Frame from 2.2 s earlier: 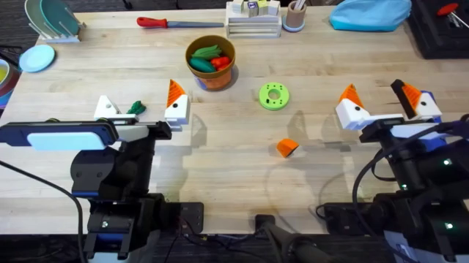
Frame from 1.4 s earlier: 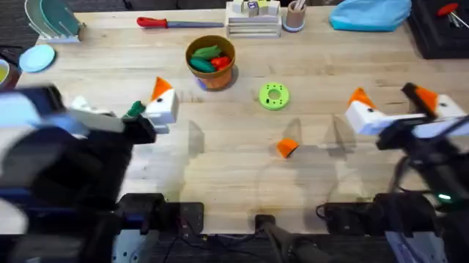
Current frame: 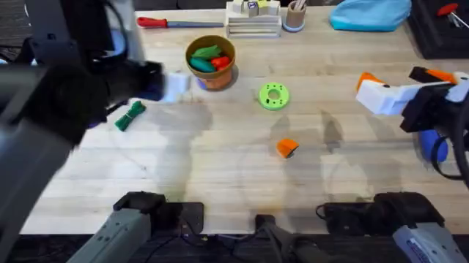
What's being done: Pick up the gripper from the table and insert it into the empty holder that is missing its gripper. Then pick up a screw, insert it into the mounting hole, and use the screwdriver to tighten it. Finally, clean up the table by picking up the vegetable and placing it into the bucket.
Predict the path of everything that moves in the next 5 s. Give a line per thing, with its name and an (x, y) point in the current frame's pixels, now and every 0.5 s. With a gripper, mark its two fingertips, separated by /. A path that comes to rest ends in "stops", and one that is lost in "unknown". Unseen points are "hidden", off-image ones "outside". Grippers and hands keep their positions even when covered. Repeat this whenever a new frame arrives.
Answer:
left gripper: (117, 77)/(183, 78) (209, 37)/(284, 48) (207, 56)/(281, 78) (204, 67)/(277, 101) (200, 93)/(263, 125) (200, 102)/(259, 133) stops
right gripper: (364, 72)/(413, 70) (364, 72)/(413, 70) (364, 72)/(413, 70) (364, 72)/(413, 70) (364, 72)/(413, 70) (364, 72)/(413, 70) (356, 80)/(402, 77) (331, 105)/(367, 97) (282, 153)/(306, 129) (277, 152)/(303, 132) (278, 146)/(300, 134)

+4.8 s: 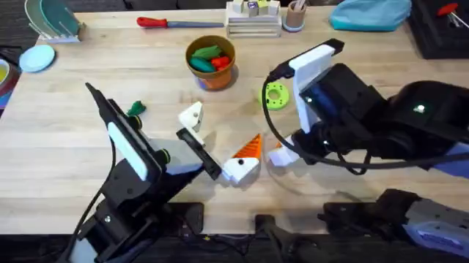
orange gripper finger: (287, 148) (287, 148) (284, 123) (281, 98) (267, 90) (240, 106) (225, 115) (221, 113) (215, 116) stops
left gripper: (200, 102)/(259, 133) (200, 102)/(259, 133) (200, 102)/(259, 133) (200, 102)/(259, 133) (202, 103)/(261, 135) (205, 103)/(263, 139) (207, 104)/(265, 142) (206, 102)/(265, 142) (206, 104)/(264, 140) stops
right gripper: (276, 146)/(302, 131) (280, 145)/(298, 137) (278, 121)/(290, 119) (275, 97)/(282, 102) (264, 88)/(268, 97) (239, 102)/(244, 110) (226, 109)/(230, 117) (221, 107)/(226, 115) (211, 108)/(216, 118) (209, 108)/(214, 118) (207, 108)/(213, 117)

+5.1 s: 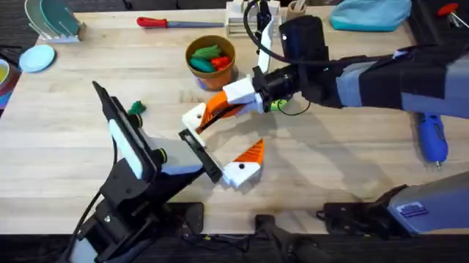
left gripper: (204, 103)/(263, 138) (206, 103)/(264, 140) (219, 106)/(265, 142) (237, 111)/(267, 145) stops
right gripper: (207, 107)/(213, 117) (207, 105)/(214, 118) (208, 102)/(220, 115) (212, 84)/(229, 96) (219, 47)/(237, 61) (256, 80)/(276, 80) (257, 102)/(272, 102) (260, 105)/(271, 104) (262, 103)/(270, 104) (263, 102)/(268, 103) (258, 89)/(262, 91)

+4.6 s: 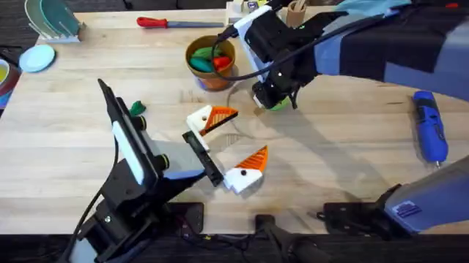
small black screw: hidden hidden (250, 71) (226, 87) (208, 109) (205, 115) (204, 118) hidden hidden (204, 118) (204, 118)
right gripper: (264, 102)/(268, 103) (256, 86)/(261, 88) (249, 71)/(253, 73) (223, 84)/(227, 86) (205, 106)/(209, 109) (203, 112)/(207, 114) (202, 115)/(206, 117) (202, 117)/(207, 118) (225, 101)/(245, 94) (259, 79)/(288, 64) (304, 127)/(331, 93)

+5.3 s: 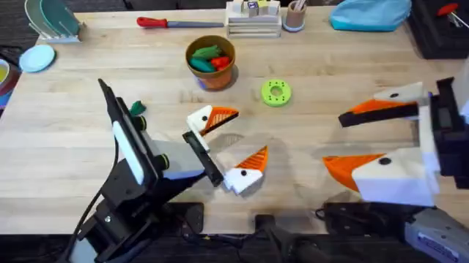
orange gripper finger: (218, 118) (230, 131) stops
small black screw: (204, 118) (215, 134) stops
left gripper: (238, 112)/(267, 145) (248, 123)/(250, 126) stops
right gripper: (322, 159)/(340, 121) (321, 159)/(338, 121) (331, 94)/(356, 84) (418, 58)/(452, 71) (442, 77)/(468, 88) (413, 102)/(463, 104) (403, 108)/(451, 109) (397, 112)/(443, 113) (395, 114)/(441, 114) (393, 115)/(439, 114) (397, 116)/(435, 115)

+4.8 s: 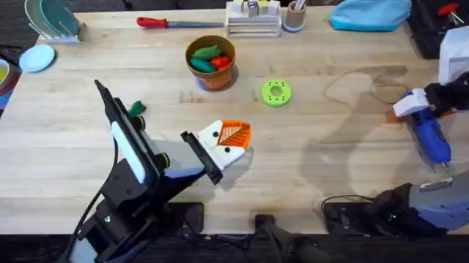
blue electric screwdriver: (428, 129) (427, 129) (423, 127) (433, 110) (446, 70) (418, 42) (349, 35) (286, 45) (253, 52) (228, 57) (213, 60)
right gripper: (394, 115)/(437, 115) (402, 116)/(432, 115) (403, 114)/(431, 114) (419, 95)/(444, 97) (441, 47)/(466, 52) (427, 5)/(451, 11) (362, 0)/(379, 1) (285, 18)/(310, 0) (244, 35)/(266, 15) (212, 52)/(229, 33) (193, 62)/(206, 45)

